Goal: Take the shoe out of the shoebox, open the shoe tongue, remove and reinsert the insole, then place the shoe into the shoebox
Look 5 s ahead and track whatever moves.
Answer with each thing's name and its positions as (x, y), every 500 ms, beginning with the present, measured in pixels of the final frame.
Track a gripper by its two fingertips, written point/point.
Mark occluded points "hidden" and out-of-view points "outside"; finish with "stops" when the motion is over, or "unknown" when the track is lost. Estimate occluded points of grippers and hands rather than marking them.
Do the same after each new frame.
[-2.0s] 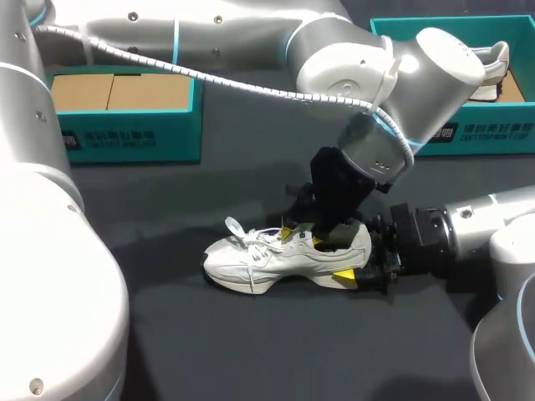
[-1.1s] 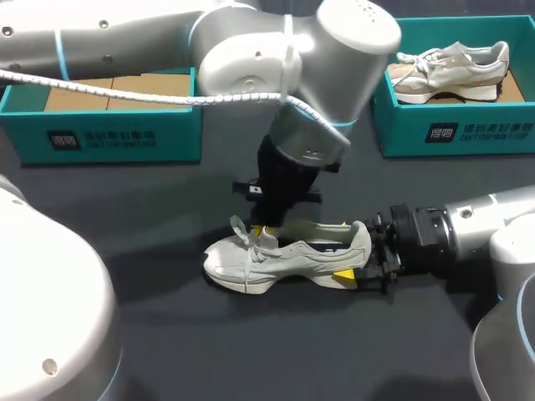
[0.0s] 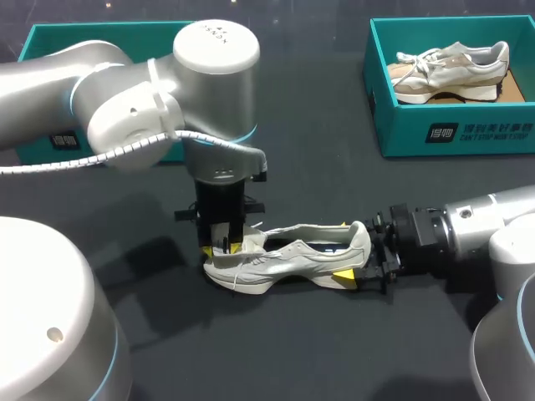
robot's left gripper: (213, 252)/(228, 250) (206, 250)/(229, 248) (218, 222)/(243, 220) (247, 195)/(269, 197) (302, 197)/(303, 198) (315, 204)/(315, 204) (314, 206)/(314, 206) (317, 224)/(317, 224) (320, 226)/(320, 226) (324, 238)/(324, 238) (326, 251)/(326, 251)

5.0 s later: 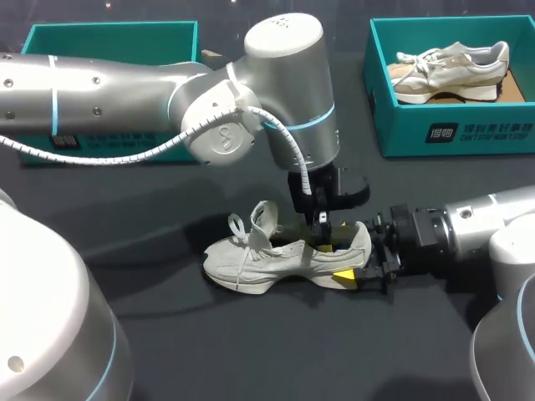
blue and black insole: (289, 258) (289, 258) (289, 258) (289, 258) (289, 258) (290, 255) (290, 251) (290, 247) (290, 244) (294, 238) (303, 236)
robot's left gripper: (326, 251)/(326, 251) (314, 261)/(314, 261) (305, 259)/(304, 272) (301, 258)/(300, 274) (303, 261)/(303, 262) (301, 258)/(301, 259) (294, 245)/(294, 247) (298, 235)/(298, 237) (292, 236)/(292, 238) (298, 229)/(298, 230) (318, 218)/(317, 225)

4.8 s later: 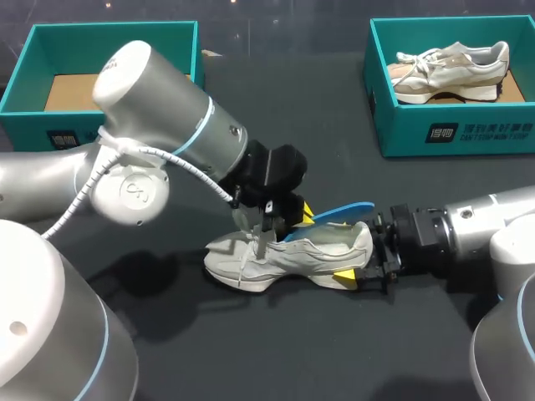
blue and black insole: (302, 234) (305, 238) (306, 238) (306, 239) (313, 232) (322, 223) (338, 198) (350, 176) (356, 164) (339, 148) (323, 150)
robot's left gripper: (310, 222)/(310, 223) (323, 208)/(323, 234) (323, 215)/(324, 238) (332, 221)/(333, 241) (338, 225)/(338, 230) (346, 215)/(346, 218) (369, 189)/(369, 192) (377, 171)/(376, 174) (388, 148)/(388, 151) (362, 132)/(361, 135) (350, 129)/(350, 131)

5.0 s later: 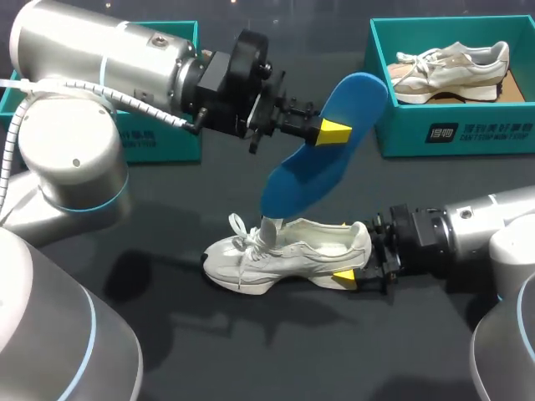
blue and black insole: (323, 150) (313, 145) (293, 160) (278, 182) (271, 186) stops
robot's left gripper: (350, 129)/(350, 131) (333, 124)/(333, 127) (315, 135)/(314, 137) (298, 154)/(298, 156) (292, 157)/(292, 160) stops
robot's right gripper: (333, 277)/(329, 243) (333, 277)/(329, 243) (333, 277)/(329, 243) (333, 277)/(329, 243) (333, 277)/(329, 243) (338, 282)/(332, 243) (357, 275)/(351, 236) (364, 267)/(362, 228) (365, 264)/(366, 226) (352, 260)/(357, 220) (344, 270)/(352, 228)

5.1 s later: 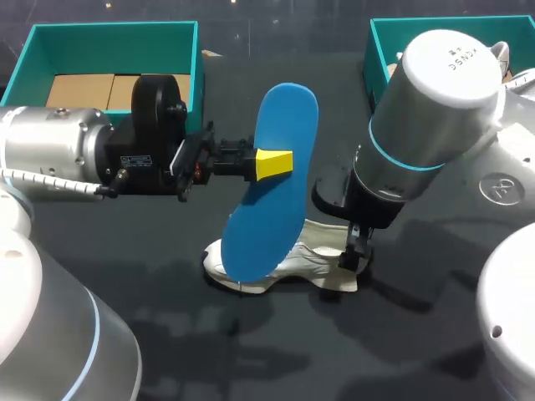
white sneaker: (288, 257) (288, 257) (288, 257) (288, 257) (288, 257) (287, 254) (287, 238) (294, 232) (299, 235) (302, 243) (300, 247)
robot's right gripper: (341, 267)/(349, 225) (330, 252)/(334, 209) (313, 247)/(316, 207) (304, 246)/(306, 222) (306, 248)/(308, 230) (306, 239)/(306, 237) (309, 225)/(310, 224) (318, 222)/(320, 221) (320, 226)/(322, 225) (312, 236)/(314, 236) (311, 243)/(313, 242)

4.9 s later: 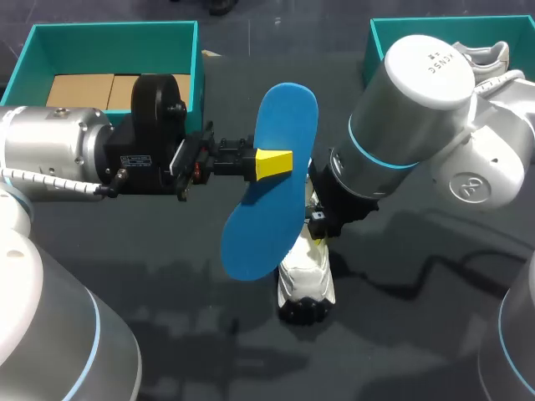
blue and black insole: (271, 185) (271, 185) (271, 185) (271, 185) (271, 185) (271, 184) (266, 169) (266, 146) (272, 138) (274, 146) (276, 154)
robot's left gripper: (292, 157)/(292, 159) (292, 157)/(292, 159) (292, 157)/(292, 159) (292, 157)/(292, 159) (292, 157)/(292, 159) (292, 157)/(292, 159) (286, 145)/(286, 148) (284, 145)/(283, 149) (285, 145)/(284, 149) (299, 157)/(298, 160) (295, 165)/(294, 168)
robot's right gripper: (312, 242)/(314, 242) (313, 248)/(314, 248) (312, 253)/(314, 253) (298, 251)/(321, 250) (302, 234)/(340, 238) (308, 224)/(342, 232) (333, 218)/(355, 232) (339, 215)/(356, 231) (344, 203)/(355, 221) (351, 198)/(357, 219) (353, 184)/(354, 207)

